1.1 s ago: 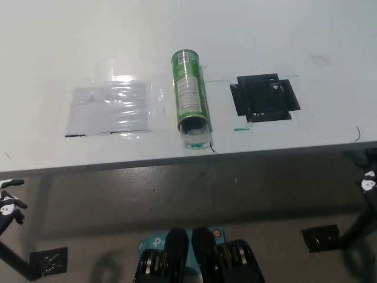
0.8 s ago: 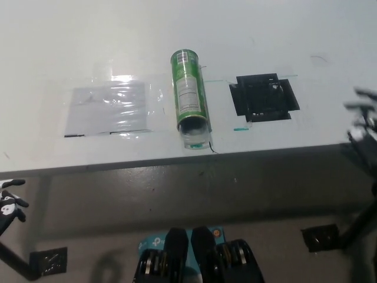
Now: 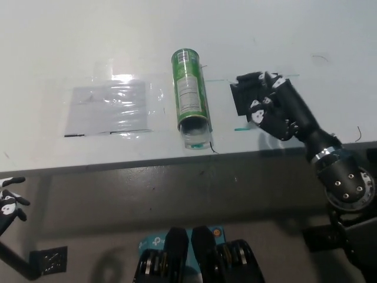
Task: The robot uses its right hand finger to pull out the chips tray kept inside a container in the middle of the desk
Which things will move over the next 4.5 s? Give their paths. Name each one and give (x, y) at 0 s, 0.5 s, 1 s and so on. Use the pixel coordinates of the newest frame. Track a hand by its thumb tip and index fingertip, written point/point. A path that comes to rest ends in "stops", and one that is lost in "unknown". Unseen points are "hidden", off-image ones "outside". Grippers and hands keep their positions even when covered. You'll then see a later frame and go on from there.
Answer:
clear plastic chips tray: (192, 109) (192, 109) (192, 109) (192, 112) (193, 118) (191, 138) (186, 179) (163, 205) (145, 169) hidden
left robot hand: (30, 204)/(25, 179) (29, 205)/(25, 179) (28, 204)/(24, 178) (27, 201)/(24, 175) (27, 197)/(24, 171) (28, 195)/(23, 170) (28, 195)/(23, 169) (27, 198)/(24, 172) (27, 201)/(24, 176) (27, 205)/(24, 179)
right robot hand: (254, 101)/(237, 78) (223, 107)/(205, 103) (211, 121)/(184, 123) (210, 136)/(188, 131) (208, 152)/(188, 145) (208, 171)/(186, 162) (206, 206)/(180, 192) (218, 180)/(194, 156) (253, 123)/(236, 90) (302, 121)/(299, 84)

